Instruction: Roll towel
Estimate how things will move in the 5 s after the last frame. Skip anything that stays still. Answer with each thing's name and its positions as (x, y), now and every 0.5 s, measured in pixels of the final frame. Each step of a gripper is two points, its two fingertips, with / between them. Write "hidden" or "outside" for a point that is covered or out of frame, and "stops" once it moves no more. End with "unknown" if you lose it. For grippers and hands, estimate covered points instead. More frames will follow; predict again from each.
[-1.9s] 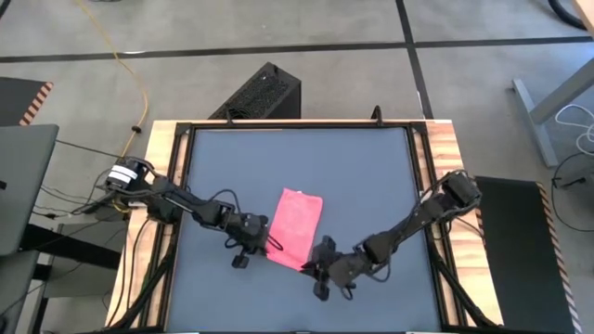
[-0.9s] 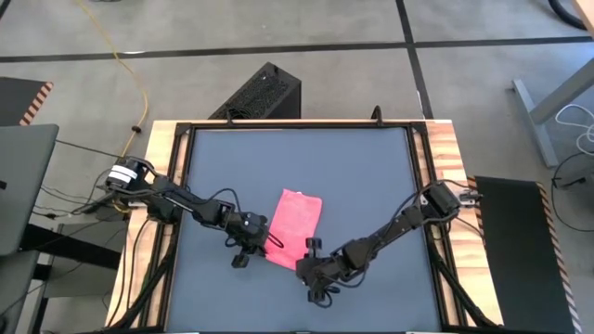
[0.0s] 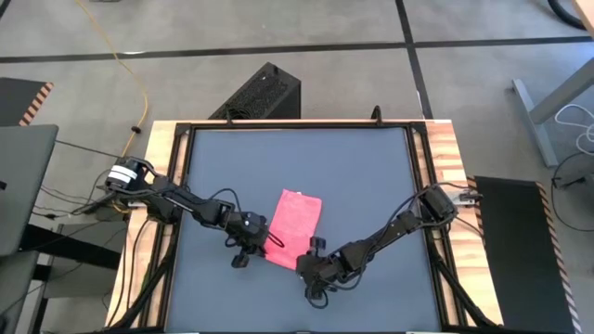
pink towel: (293, 229) (289, 237) (291, 241) (295, 245) (299, 253) (299, 253) (299, 253) (299, 253) (300, 252) stops
robot's left gripper: (261, 258)/(261, 258) (254, 261)/(254, 261) (253, 258)/(253, 258) (258, 254)/(258, 254) (261, 246)/(259, 250) (263, 268)/(258, 272) (270, 269)/(262, 276) (269, 270)/(262, 277) (267, 269)/(267, 269) (264, 265)/(264, 265) (263, 263)/(263, 263)
robot's right gripper: (301, 275)/(302, 266) (298, 280)/(298, 279) (294, 288)/(295, 287) (295, 291)/(296, 291) stops

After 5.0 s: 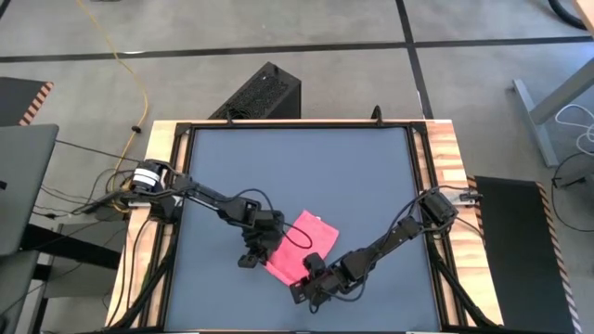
pink towel: (302, 249) (301, 250) (301, 251) (301, 251) (301, 251) (301, 252) (301, 254) (305, 262) (308, 272) stops
robot's left gripper: (263, 263)/(263, 263) (266, 263)/(266, 263) (266, 263)/(266, 263) (265, 263)/(265, 263) (265, 263)/(265, 263) (264, 262)/(264, 262) (263, 262)/(263, 262) (263, 264)/(263, 264) (271, 263)/(268, 267) (303, 269)/(301, 271) (304, 256)/(304, 256)
robot's right gripper: (298, 290)/(300, 289) (295, 293)/(300, 291) (299, 299)/(306, 293) (300, 296)/(299, 284) (306, 296)/(299, 288) (296, 294)/(289, 287) (289, 292)/(289, 290) (291, 301)/(291, 301) (296, 311)/(296, 310) stops

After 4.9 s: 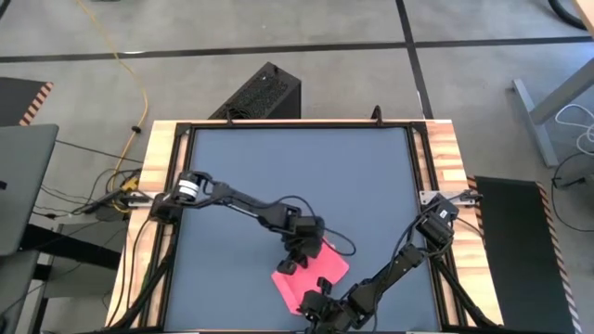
pink towel: (310, 274) (306, 253) (292, 239) (291, 235) (291, 235) (290, 235) (288, 236) (280, 236) (278, 236) stops
robot's left gripper: (304, 262)/(303, 262) (292, 237)/(292, 237) (282, 231)/(282, 231) (275, 248)/(270, 253) (280, 245)/(272, 254) (273, 245)/(269, 251) (262, 250)/(261, 250) (255, 250)/(255, 250) (252, 248)/(252, 248) (252, 249)/(252, 249) (249, 249)/(248, 252)
robot's right gripper: (297, 311)/(297, 310) (298, 287)/(299, 286) (290, 272)/(290, 271) (285, 271)/(285, 270) (285, 271)/(285, 270) (285, 271)/(285, 270) (286, 277)/(288, 270) (279, 289)/(280, 277) (266, 286)/(265, 274) (266, 280)/(266, 270) (270, 274)/(271, 268)

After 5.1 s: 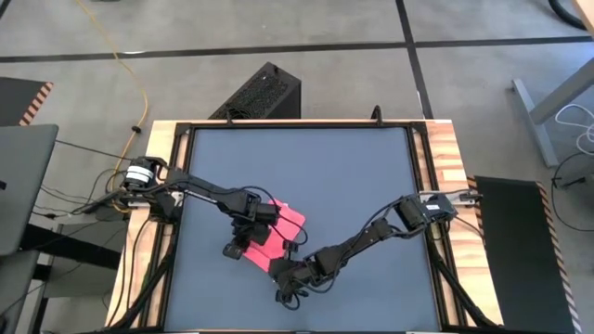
robot's left gripper: (247, 248)/(245, 251) (243, 243)/(240, 249) (254, 247)/(251, 252) (251, 257)/(251, 257) (250, 257)/(250, 257) (248, 257)/(248, 257) (244, 259)/(244, 259) (244, 260)/(244, 260) (245, 261)/(245, 261) (251, 259)/(251, 259) (254, 258)/(253, 259)
robot's right gripper: (271, 273)/(271, 270) (272, 277)/(272, 277) (272, 280)/(272, 280) (270, 280)/(270, 279) (270, 278)/(270, 278) (268, 274)/(268, 274) (270, 271)/(270, 271) (279, 274)/(279, 274) (283, 270)/(283, 270) stops

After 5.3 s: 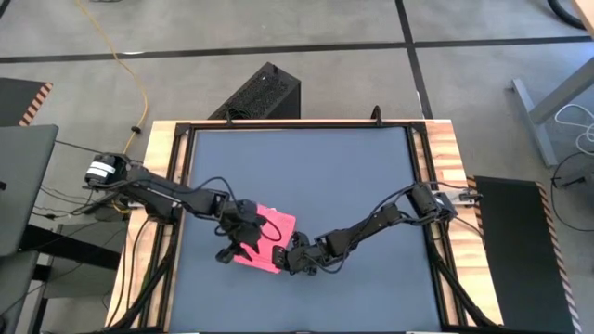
robot's right gripper: (283, 266)/(283, 266) (283, 263)/(283, 263) (283, 262)/(283, 262) (281, 261)/(284, 261) (281, 254)/(285, 253) (269, 261)/(272, 257) (270, 268)/(271, 255) (269, 270)/(269, 257) (272, 272)/(271, 260) (274, 266)/(274, 262) (276, 272)/(276, 272)

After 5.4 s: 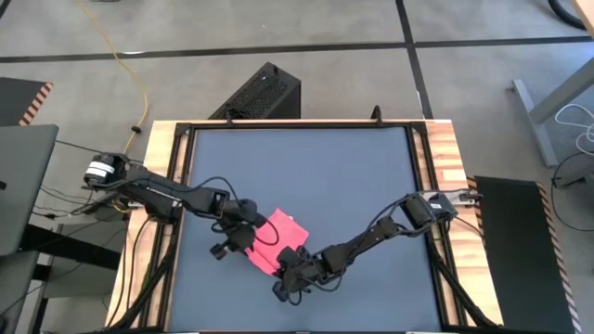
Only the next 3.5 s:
pink towel: (276, 242) (276, 242) (276, 242) (271, 245) (268, 248) (271, 253) stops
robot's left gripper: (254, 252)/(250, 255) (253, 249)/(246, 255) (253, 247)/(249, 251) (245, 253)/(245, 254) (241, 259)/(241, 259) (244, 253)/(242, 257) (253, 261)/(248, 265) (255, 264)/(250, 268)
robot's right gripper: (277, 277)/(277, 276) (276, 277)/(276, 276) (276, 277)/(276, 276) (276, 279)/(276, 279) (277, 286)/(278, 286) (284, 290)/(284, 290) (282, 285)/(283, 285) (281, 282)/(282, 282)

